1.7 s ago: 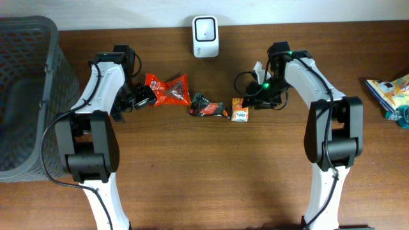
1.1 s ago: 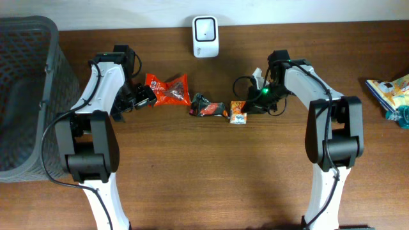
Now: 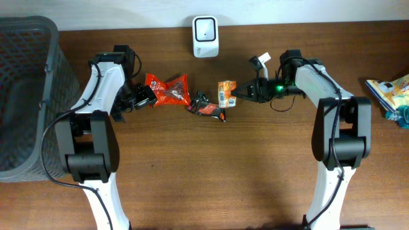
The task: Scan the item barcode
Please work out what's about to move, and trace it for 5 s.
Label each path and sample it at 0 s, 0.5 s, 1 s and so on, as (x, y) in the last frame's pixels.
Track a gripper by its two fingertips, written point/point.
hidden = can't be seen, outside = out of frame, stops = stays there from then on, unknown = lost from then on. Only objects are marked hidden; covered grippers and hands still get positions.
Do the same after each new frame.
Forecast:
small orange box: (227, 94) hidden hidden hidden hidden hidden hidden hidden hidden hidden (403, 113)
robot's right gripper: (233, 93)/(233, 93) (215, 94)/(215, 94) (231, 28)/(232, 28) (220, 22)/(220, 22) (208, 24)/(208, 24) (255, 21)/(255, 21) (389, 72)/(390, 72) outside outside (295, 60)/(311, 71) (213, 111)/(227, 95)

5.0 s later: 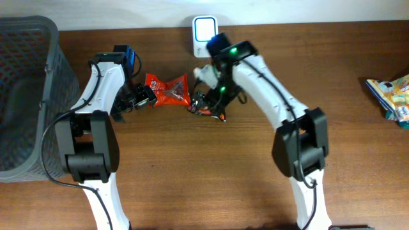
black and red snack packet: (206, 107) (207, 108) (207, 108) (208, 98) (211, 44) (209, 24) (258, 45) (345, 70) (398, 91) (399, 100) (399, 102)
robot's right gripper: (213, 111)/(227, 95) (207, 113)/(212, 101) (208, 115)/(212, 106) (207, 108)/(207, 108) (212, 36)/(212, 36) (199, 29)/(199, 29) (208, 36)/(208, 36) (345, 40)/(345, 40) (406, 82)/outside (347, 61)/(364, 73) (217, 77)/(229, 61)

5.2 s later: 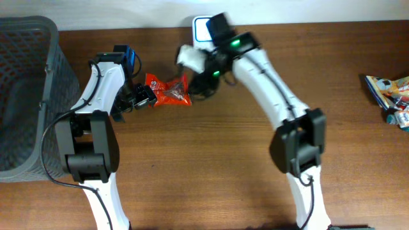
red snack bag: (168, 90) (168, 90) (171, 90) (177, 88) (177, 88) (180, 89) (190, 93) (192, 88) (199, 55) (207, 21) (215, 6)
robot's right gripper: (188, 92)/(193, 69) (172, 92)/(174, 69) (183, 101)/(184, 88) (189, 91)/(197, 79) (168, 81)/(180, 74) (175, 94)/(185, 88) (191, 100)/(202, 93) (183, 102)/(192, 97) (193, 86)/(193, 86) (211, 26)/(211, 26) (213, 17)/(213, 17)

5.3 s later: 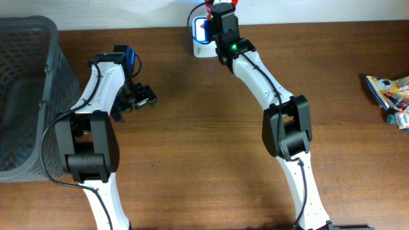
small orange box: (403, 119) (403, 119) (404, 135) hidden hidden hidden (399, 140) stops
black and red snack packet: (399, 102) (399, 102) hidden hidden (377, 113) (374, 115) stops
red snack bag: (220, 5) (268, 6) (377, 63) (395, 88) (392, 101) stops
yellow and blue snack bag: (389, 91) (389, 91) (389, 91) (388, 86) (387, 81) hidden (388, 80) stops
robot's right gripper: (215, 17)/(215, 17) outside (402, 61)/(402, 61) (401, 81)/outside (385, 81)/outside (331, 83)/(365, 99) (297, 128)/(333, 136) (291, 139)/(326, 146) (276, 123)/(307, 122) (272, 149)/(304, 137) (279, 140)/(312, 132)

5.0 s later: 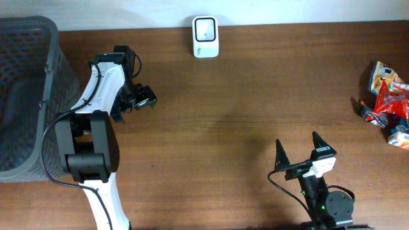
robot's left gripper: (126, 121)/(151, 108) (126, 121)/(151, 108) (126, 121)/(151, 108) (126, 121)/(151, 108) (126, 121)/(151, 108) (117, 102)/(144, 86) (123, 112)/(157, 114) (116, 141)/(151, 147) (106, 141)/(142, 143) (108, 143)/(143, 146) (99, 148)/(133, 143)

